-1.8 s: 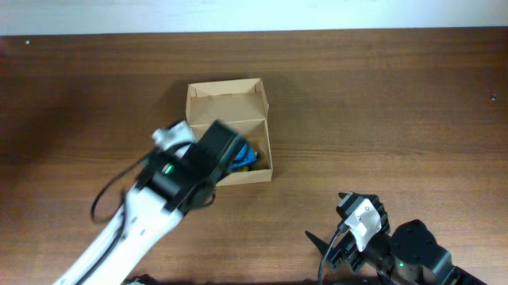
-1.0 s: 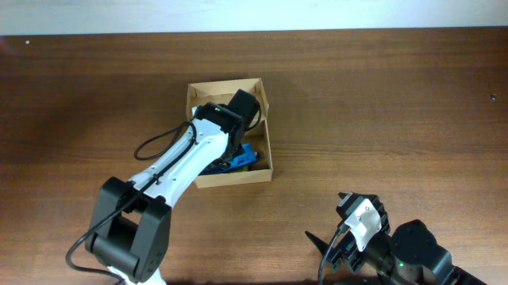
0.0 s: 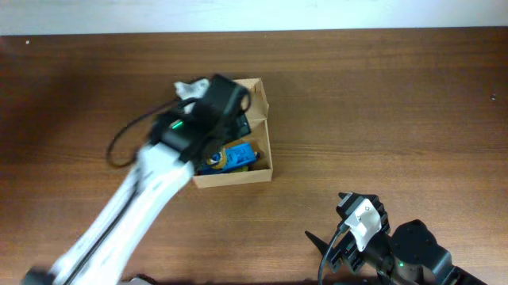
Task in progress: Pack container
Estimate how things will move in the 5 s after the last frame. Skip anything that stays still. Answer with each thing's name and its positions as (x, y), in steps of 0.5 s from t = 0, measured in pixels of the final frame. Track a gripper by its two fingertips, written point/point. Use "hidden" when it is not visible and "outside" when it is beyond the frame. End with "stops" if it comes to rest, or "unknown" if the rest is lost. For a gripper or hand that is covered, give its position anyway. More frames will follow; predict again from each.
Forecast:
robot's left gripper: (191, 133)/(233, 117) (170, 135)/(216, 117) (168, 131)/(213, 112) (129, 105)/(166, 76) (129, 83)/(129, 83) (151, 103)/(151, 103) (184, 121)/(184, 121) (199, 113)/(199, 113) (201, 105)/(201, 105) (203, 83)/(203, 83) (210, 98)/(210, 98)
robot's right gripper: (307, 232)/(338, 196) (307, 232)/(338, 196) (309, 194)/(349, 163) (305, 109)/(356, 96) (333, 56)/(334, 56) (305, 94)/(305, 94) (280, 110)/(280, 110) (262, 104)/(262, 104) (259, 99)/(259, 99) (259, 90)/(259, 90) (262, 92)/(262, 92)

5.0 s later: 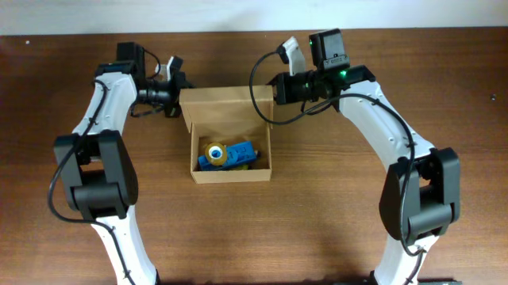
cardboard box with hinged lid: (229, 134) (231, 150) stops
robot's left gripper: (210, 98)/(210, 98) (189, 96)/(189, 96) (172, 100)/(172, 100) (163, 103)/(163, 103) (162, 104)/(162, 104) (129, 88)/(168, 72) (104, 87)/(156, 84) (83, 168)/(146, 172) (118, 245)/(173, 256) (125, 249)/(179, 263) (121, 249)/(176, 261)
robot's right gripper: (262, 92)/(262, 92) (252, 121)/(252, 121) (230, 153)/(230, 153) (230, 160)/(230, 160) (229, 158)/(229, 158) (211, 137)/(246, 114) (293, 133)/(337, 103) (337, 196)/(381, 162) (355, 233)/(397, 205) stops

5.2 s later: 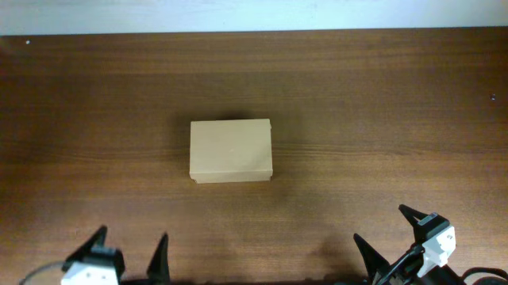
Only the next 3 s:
robot's left gripper: (108, 226)/(165, 233) (126, 197)/(174, 204) (132, 206)/(175, 211) (125, 215)/(167, 210) stops
robot's right gripper: (355, 234)/(398, 207) (355, 234)/(398, 207) (355, 234)/(398, 207) (355, 234)/(398, 207) (355, 234)/(398, 207) (356, 206)/(402, 195) (355, 202)/(396, 201)

